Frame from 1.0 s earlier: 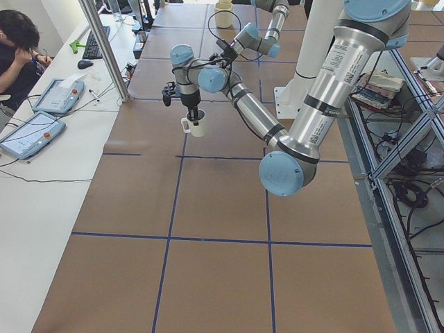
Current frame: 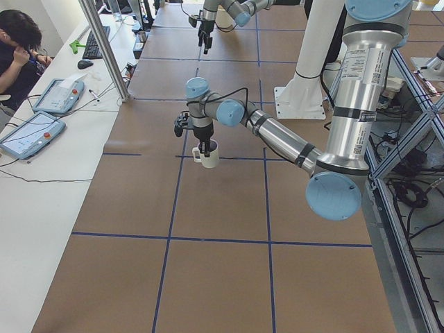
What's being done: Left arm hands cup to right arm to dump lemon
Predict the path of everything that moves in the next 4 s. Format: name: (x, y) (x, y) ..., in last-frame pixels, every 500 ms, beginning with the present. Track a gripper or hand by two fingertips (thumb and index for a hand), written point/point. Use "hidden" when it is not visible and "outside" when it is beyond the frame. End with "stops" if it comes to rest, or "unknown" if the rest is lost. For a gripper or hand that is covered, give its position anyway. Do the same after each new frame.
white mug: (208, 154) (211, 173) (211, 179) (211, 183) (210, 185) (210, 185) (210, 185) hidden hidden
human hand on the left: (27, 53)/(27, 50) (25, 51)/(23, 47) (26, 52)/(25, 48) (27, 53)/(27, 49) (29, 60)/(30, 57) (31, 76)/(34, 75) (33, 84)/(36, 84) stops
human hand on the right: (37, 58)/(33, 54) (37, 57)/(32, 53) (37, 57)/(32, 53) (37, 57)/(32, 53) (37, 57)/(33, 54) (37, 57)/(34, 54) (36, 56)/(33, 53) (34, 53)/(32, 49) (33, 48)/(32, 43)
robot's left gripper: (207, 156)/(207, 155) (210, 177)/(211, 176) (208, 189)/(208, 188) (204, 194)/(206, 183) (191, 212)/(199, 192) (195, 230)/(203, 207) (201, 233)/(208, 209) (209, 236)/(215, 212) (216, 241)/(221, 217)
robot's right gripper: (206, 56)/(201, 49) (204, 34)/(198, 29) (205, 19)/(201, 14) (208, 18)/(203, 13) (216, 15)/(212, 10) (225, 7)/(222, 2) (227, 6)/(226, 1) stops

